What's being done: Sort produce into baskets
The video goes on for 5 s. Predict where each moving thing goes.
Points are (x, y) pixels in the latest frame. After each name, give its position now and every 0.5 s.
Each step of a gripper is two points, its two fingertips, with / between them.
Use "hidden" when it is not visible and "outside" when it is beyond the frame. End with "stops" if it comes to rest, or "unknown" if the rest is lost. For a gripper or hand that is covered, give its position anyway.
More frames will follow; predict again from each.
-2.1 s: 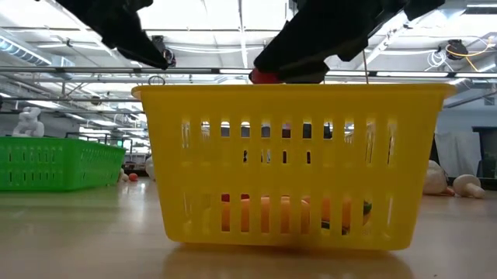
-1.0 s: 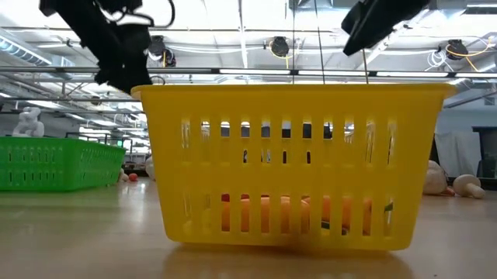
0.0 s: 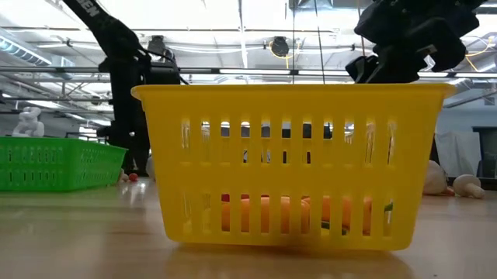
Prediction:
red toy chili pepper: (134, 177) (134, 177) (133, 171) (150, 150) (195, 110) (231, 79) (231, 81) (231, 84) (238, 87) (263, 60) (266, 120)
robot's left gripper: (131, 170)/(142, 171) (132, 180)/(142, 181) (137, 179)/(139, 180) (154, 145)/(156, 144) (212, 79)/(211, 76) (230, 85)/(229, 82) (230, 84)/(229, 82) (230, 86)/(229, 83) (228, 94)/(223, 87) (210, 124)/(205, 119) (209, 125)/(204, 121)
robot's right gripper: (355, 101)/(347, 103) (356, 102)/(348, 104) (355, 102)/(348, 105) (333, 83)/(328, 89) (268, 49)/(266, 57) (235, 51)/(234, 65) (238, 65)/(237, 75) (238, 71)/(238, 73) (242, 80)/(242, 80) (271, 43)/(271, 43) (272, 92)/(272, 92)

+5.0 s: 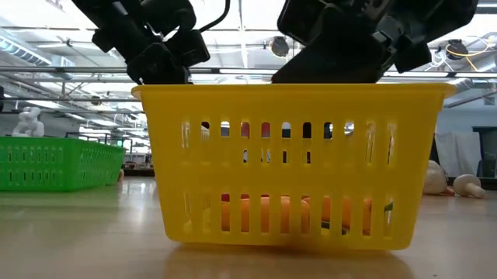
robot's right gripper: (272, 92)/(272, 92) (268, 107)/(263, 119) (278, 45)/(271, 61) (320, 88)/(321, 91) (356, 156)/(364, 155) (346, 167)/(363, 166) (367, 183)/(381, 179) (365, 183)/(373, 181) (358, 183)/(362, 182) (382, 165)/(387, 162) (412, 163)/(415, 159)

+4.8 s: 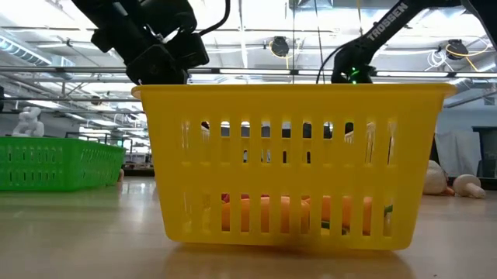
orange toy carrot: hidden hidden hidden hidden hidden hidden hidden (316, 48) (288, 131) (260, 215) (260, 215)
robot's left gripper: (206, 128)/(201, 124) (209, 126)/(204, 122) (210, 125)/(205, 121) (210, 125)/(205, 121) (198, 135)/(193, 131) (196, 136)/(190, 133) (199, 134)/(193, 130) (200, 133)/(195, 129) stops
robot's right gripper: (399, 156)/(402, 152) (427, 173)/(426, 168) (422, 186)/(420, 181) (419, 184)/(418, 183) (398, 163)/(398, 163) (336, 113)/(336, 114) (313, 12)/(310, 15) (320, 23)/(309, 28) (310, 35)/(285, 48) (343, 83)/(333, 95) (399, 149)/(399, 146)

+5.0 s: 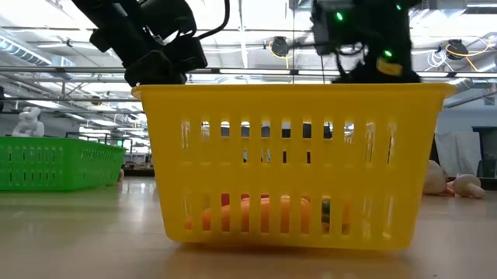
orange toy carrot: (441, 191) (441, 191) (441, 191) (441, 191) (437, 189) (433, 188) hidden (272, 26) (253, 45) hidden hidden
robot's right gripper: (399, 149)/(399, 146) (415, 165)/(422, 163) (425, 178)/(436, 173) (421, 182)/(432, 179) (423, 193)/(430, 190) (417, 189)/(417, 189) (338, 126)/(338, 126) (276, 26)/(275, 28) (234, 32)/(232, 35) (240, 40)/(229, 55) (263, 36)/(259, 50)

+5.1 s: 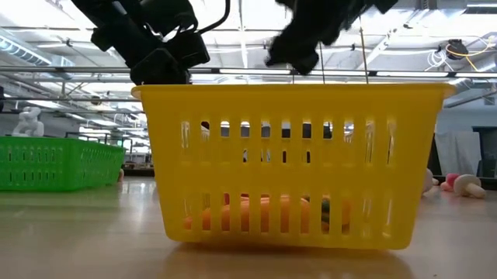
yellow plastic basket: (291, 164) (291, 164) (291, 164) (289, 163) (278, 157) (276, 160) stops
orange toy carrot: (260, 215) (260, 215) (260, 215) (259, 214) (253, 207) (250, 211) (249, 215) stops
red toy chili pepper: hidden hidden hidden hidden hidden hidden hidden hidden (288, 87) (279, 54) (267, 48)
robot's left gripper: (209, 127)/(204, 124) (210, 126)/(207, 123) (210, 126)/(209, 124) (220, 117)/(220, 116) (219, 118)/(221, 118) (223, 115)/(225, 114) (218, 114)/(220, 113) (180, 116)/(179, 115) (177, 104)/(177, 99) (186, 87)/(186, 77) (186, 86)/(186, 76)
robot's right gripper: (270, 58)/(267, 69) (275, 125)/(280, 129) (286, 155)/(283, 154) (283, 177)/(279, 175) (280, 183)/(276, 181) (274, 178)/(273, 178) (277, 160)/(277, 160) (288, 122)/(288, 123) (288, 70)/(286, 72) (272, 38)/(269, 40) (262, 47)/(256, 51)

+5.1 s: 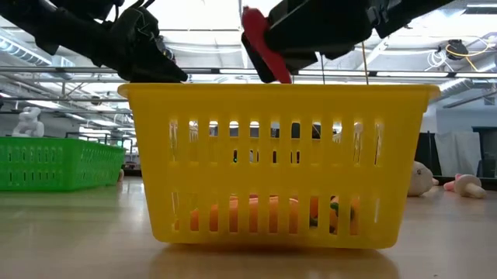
red toy chili pepper: (265, 47) (247, 151) (226, 194) (221, 203) stops
robot's left gripper: (186, 87)/(186, 77) (182, 93)/(182, 83) (183, 96)/(184, 89) (198, 85)/(198, 77) (244, 114)/(239, 109) (261, 147)/(257, 145) (257, 173)/(253, 174) (256, 173)/(253, 174) (257, 164)/(255, 164) (264, 158)/(262, 158) (269, 156)/(267, 156)
robot's right gripper: (263, 45)/(256, 50) (263, 49)/(248, 59) (293, 62)/(279, 71) (326, 75)/(322, 78) (340, 60)/(337, 63) stops

